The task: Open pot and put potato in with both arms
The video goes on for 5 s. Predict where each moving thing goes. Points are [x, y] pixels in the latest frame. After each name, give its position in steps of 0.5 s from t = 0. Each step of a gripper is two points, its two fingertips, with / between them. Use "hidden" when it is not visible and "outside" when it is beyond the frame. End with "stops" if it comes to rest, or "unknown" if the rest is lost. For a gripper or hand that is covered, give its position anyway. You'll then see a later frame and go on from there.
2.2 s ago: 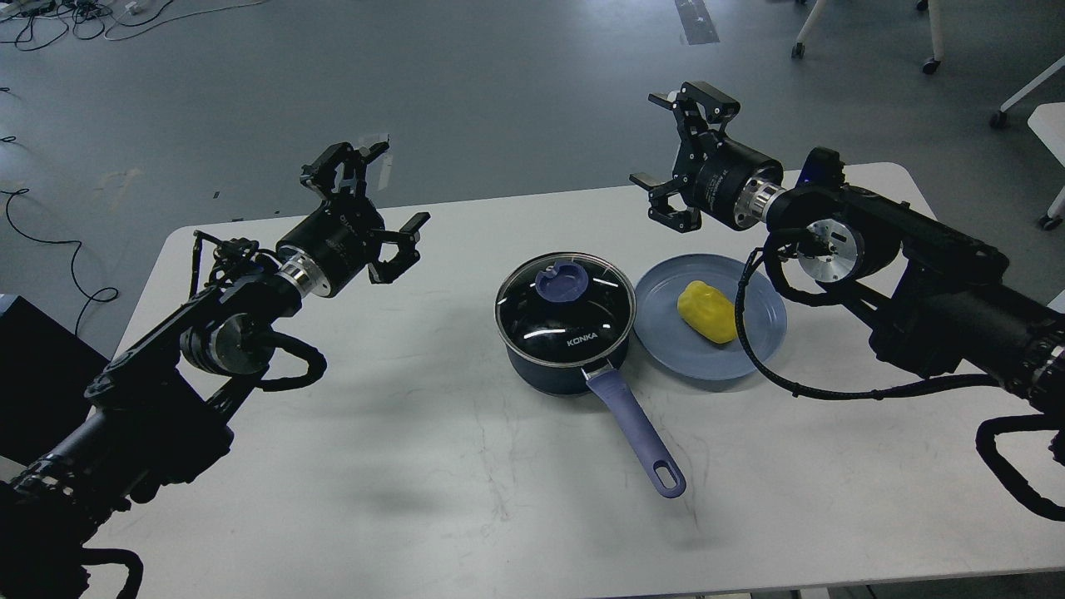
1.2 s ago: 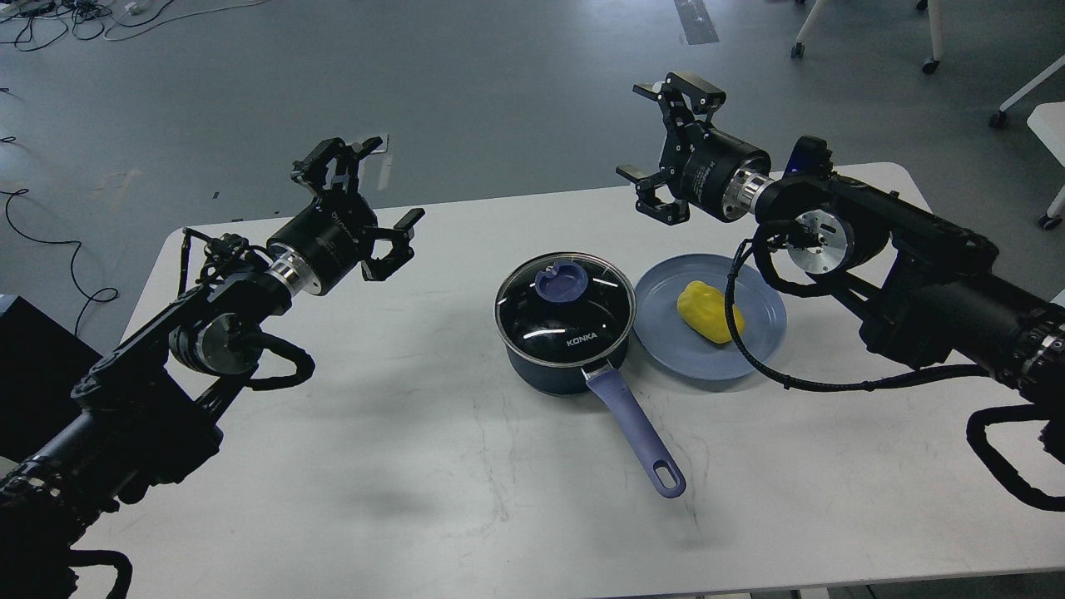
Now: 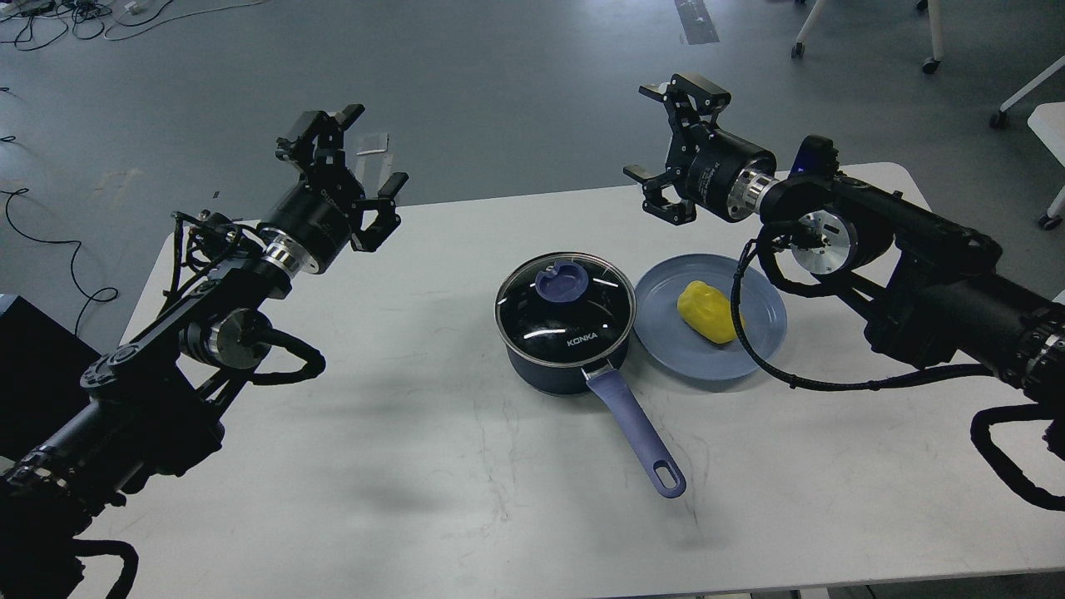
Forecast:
glass lid with blue knob: [566, 310] [566, 310] [566, 310] [566, 310] [566, 310] [566, 310] [566, 308] [567, 303] [566, 288] [494, 306] [421, 323]
robot's left gripper: [360, 112]/[405, 174] [386, 26]/[379, 73] [585, 263]/[539, 213] [601, 296]/[559, 241] [594, 308]/[553, 255] [595, 322]/[556, 269] [597, 310]/[565, 271] [592, 299]/[572, 275] [601, 269]/[580, 245] [509, 182]/[485, 158] [425, 276]/[402, 257]
robot's right gripper: [638, 89]/[622, 164] [717, 67]/[696, 142] [801, 57]/[776, 133] [805, 63]/[779, 138] [802, 64]/[776, 139] [808, 69]/[782, 143] [808, 73]/[782, 147] [810, 81]/[784, 154] [810, 85]/[785, 158] stops

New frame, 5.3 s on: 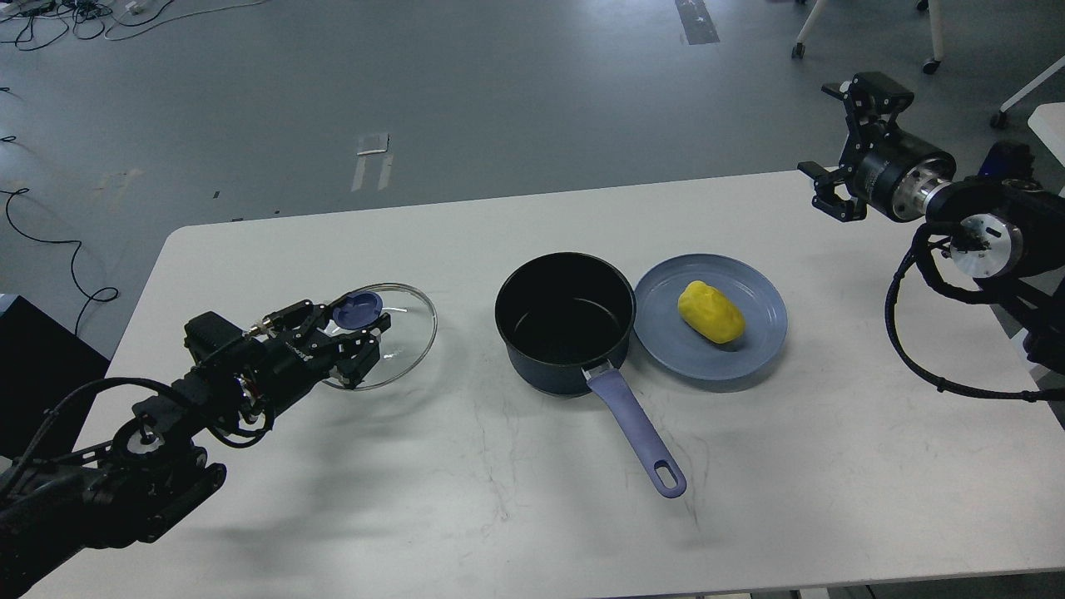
glass lid with blue knob: [376, 334] [366, 365] stops
robot's left gripper: [394, 315]/[371, 301] [386, 354]/[351, 334] [374, 320]/[324, 301] [342, 22]/[334, 76] [365, 80]/[405, 148] [363, 86]/[404, 154] [363, 92]/[405, 159] [351, 87]/[395, 153] [339, 85]/[383, 151] stops
robot's right gripper: [823, 87]/[798, 160] [823, 92]/[798, 164] [826, 77]/[801, 151] [820, 49]/[800, 126] [812, 69]/[795, 144] [769, 78]/[791, 133] [738, 234]/[787, 225] [693, 296]/[737, 279] [688, 310]/[726, 291] [692, 320]/[719, 306] [702, 316]/[706, 314]

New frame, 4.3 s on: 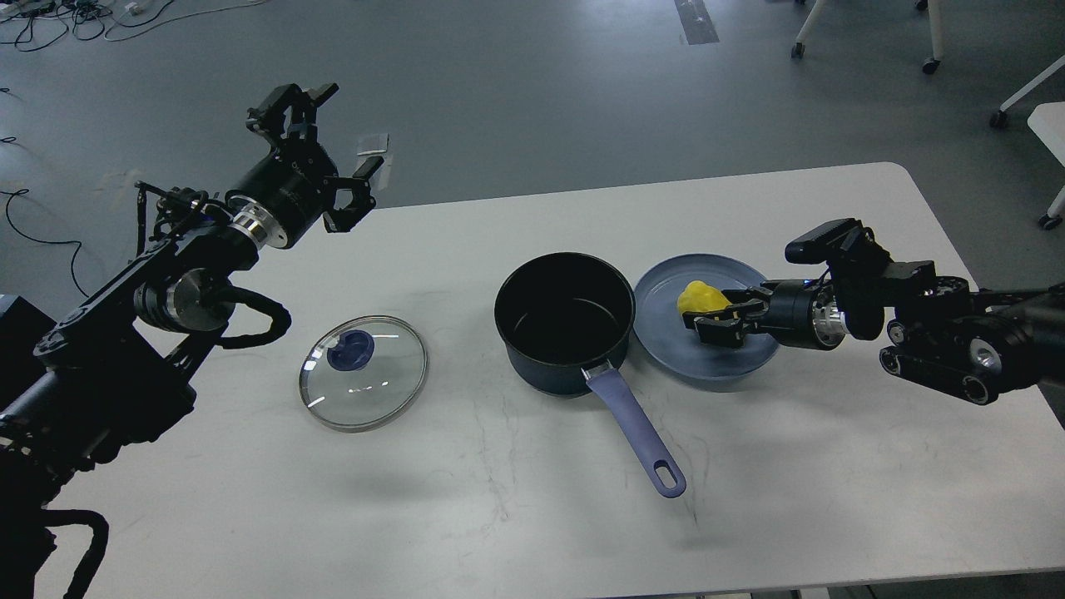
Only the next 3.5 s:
yellow potato: [711, 311] [712, 307] [720, 259] [692, 226] [622, 251] [593, 311] [563, 319] [541, 313]
robot's right gripper: [687, 324]/[719, 306] [698, 321]/[705, 316] [702, 287]/[702, 287] [706, 203]/[706, 203] [589, 276]/[589, 276] [572, 322]/[608, 284] [567, 162]/[612, 162] [667, 39]/[653, 116]

